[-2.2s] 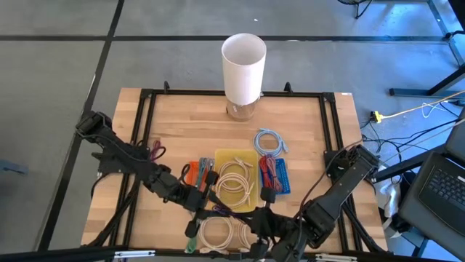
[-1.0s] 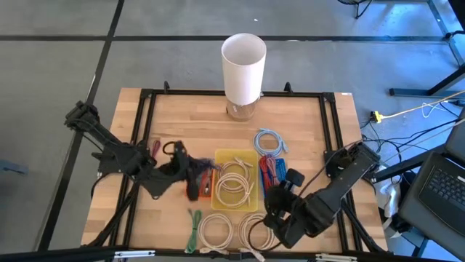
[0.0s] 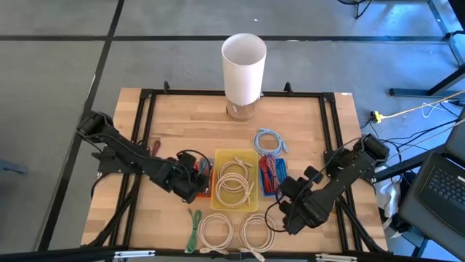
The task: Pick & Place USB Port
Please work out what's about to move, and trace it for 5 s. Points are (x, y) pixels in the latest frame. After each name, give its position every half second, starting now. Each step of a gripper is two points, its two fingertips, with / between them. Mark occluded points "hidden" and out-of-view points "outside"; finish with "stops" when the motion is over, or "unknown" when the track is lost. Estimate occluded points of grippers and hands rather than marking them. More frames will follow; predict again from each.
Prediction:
white coiled cable: (256, 234) (256, 234) (256, 234) (256, 234) (256, 234) (256, 234) (256, 234) (256, 234) (256, 234) (263, 236) (259, 223)
robot's left gripper: (197, 171)/(198, 171) (197, 173)/(198, 173) (197, 171)/(201, 173) (194, 166)/(200, 171) (172, 165)/(179, 169) (182, 189)/(187, 196) stops
robot's right gripper: (292, 185)/(295, 182) (292, 185)/(295, 182) (292, 185)/(295, 182) (292, 185)/(295, 182) (292, 185)/(295, 182) (285, 215)/(287, 212) (275, 237)/(279, 231) (263, 232)/(270, 222) (265, 226)/(270, 221) (273, 225)/(273, 225) (283, 218)/(283, 218)

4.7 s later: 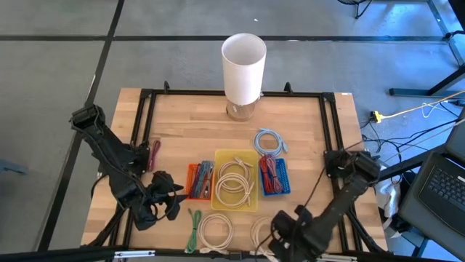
white coiled cable: (267, 237) (253, 215) (238, 195) (235, 188) stops
robot's left gripper: (184, 188)/(188, 196) (184, 188)/(188, 196) (184, 188)/(188, 196) (184, 188)/(188, 196) (184, 188)/(188, 196) (185, 187)/(189, 194) (184, 185)/(189, 193) (175, 174)/(181, 181) (153, 155)/(162, 158) (152, 150)/(160, 153) (157, 146)/(165, 150)
robot's right gripper: (280, 226)/(280, 226) (274, 209)/(274, 209) (253, 183)/(253, 183) (240, 169)/(240, 169) (241, 168)/(241, 168) (238, 171)/(241, 165) (252, 166)/(256, 159) (260, 190)/(263, 184) stops

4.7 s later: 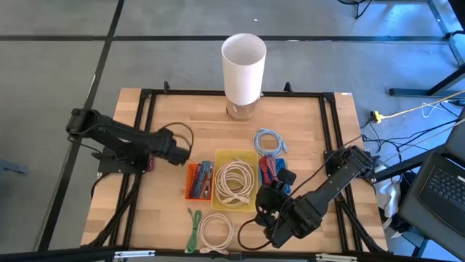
maroon cable bundle: (154, 155) (154, 155) (156, 154) (163, 152) (179, 156) (199, 164) (198, 175) stops
robot's left gripper: (154, 146)/(162, 150) (153, 147)/(159, 150) (154, 149)/(159, 151) (160, 150)/(160, 150) (186, 139)/(186, 139) (201, 158)/(201, 158) (200, 173)/(200, 173) (197, 168)/(197, 168) (199, 167)/(201, 169) (198, 165)/(205, 169) (192, 198)/(194, 206)
robot's right gripper: (259, 190)/(263, 183) (261, 194)/(264, 187) (260, 193)/(264, 186) (261, 195)/(265, 188) (263, 199)/(266, 192) (263, 199)/(266, 192) (265, 199)/(269, 193) stops

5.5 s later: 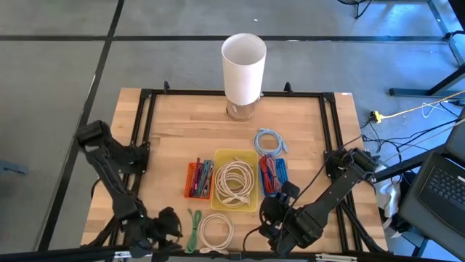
green cable bundle: (193, 231) (193, 231) (193, 231) (193, 231) (193, 231) (194, 231) (196, 230) (199, 229) (213, 228) (231, 224) (228, 215)
robot's left gripper: (183, 237)/(182, 247) (188, 245)/(184, 255) (193, 233)/(187, 240) (196, 231)/(189, 236) (200, 226)/(193, 231) (202, 219)/(195, 224) (198, 222)/(197, 222) (185, 230)/(185, 230) (201, 212)/(201, 212) (232, 212)/(232, 212) (232, 205)/(232, 206)
robot's right gripper: (265, 204)/(268, 198) (264, 205)/(267, 198) (264, 206)/(268, 199) (264, 206)/(267, 199) (263, 206)/(267, 199) (263, 207)/(267, 200) (263, 207)/(267, 200) (263, 206)/(267, 200) (257, 206)/(260, 199) (245, 215)/(247, 207) (235, 215)/(237, 206)

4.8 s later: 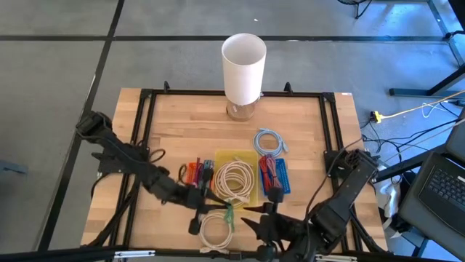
green cable bundle: (229, 216) (227, 213) (233, 204) (262, 173) (264, 162) (282, 159) (283, 163) (273, 169) (269, 172) stops
robot's left gripper: (230, 206)/(230, 207) (233, 205)/(232, 205) (233, 204)/(233, 205) (218, 169)/(219, 181) (198, 155)/(201, 167) (197, 157)/(201, 168) (198, 155)/(201, 166) (198, 155)/(201, 166) (198, 155)/(201, 166) (199, 158)/(202, 170) (201, 189)/(199, 201)
robot's right gripper: (242, 218)/(244, 208) (226, 209)/(228, 199) (227, 201)/(227, 199) (262, 179)/(263, 178) (268, 169)/(268, 168) (294, 159)/(295, 158) (280, 169)/(280, 168) (271, 172)/(272, 171) (268, 173)/(271, 172) stops

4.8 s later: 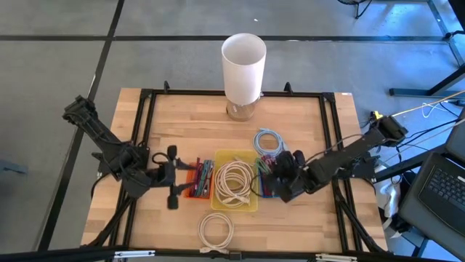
white coiled cable: (217, 233) (217, 233) (217, 233) (216, 233) (214, 228) (221, 207) (227, 190) (231, 186) (235, 182) (238, 180) (237, 179)
robot's left gripper: (200, 168)/(201, 179) (202, 217)/(197, 227) (207, 239)/(201, 247) (208, 234)/(202, 241) (201, 240)/(200, 241) (199, 240)/(199, 240) (220, 195)/(220, 196) (229, 172)/(229, 172) (227, 175)/(227, 176) (229, 183)/(229, 183) (231, 179)/(228, 184)
robot's right gripper: (269, 165)/(271, 163) (270, 176)/(272, 174) (271, 175)/(273, 173) (271, 176)/(273, 173) (271, 176)/(273, 173) (271, 177)/(273, 174) (271, 178)/(273, 176) (274, 178)/(276, 175) stops

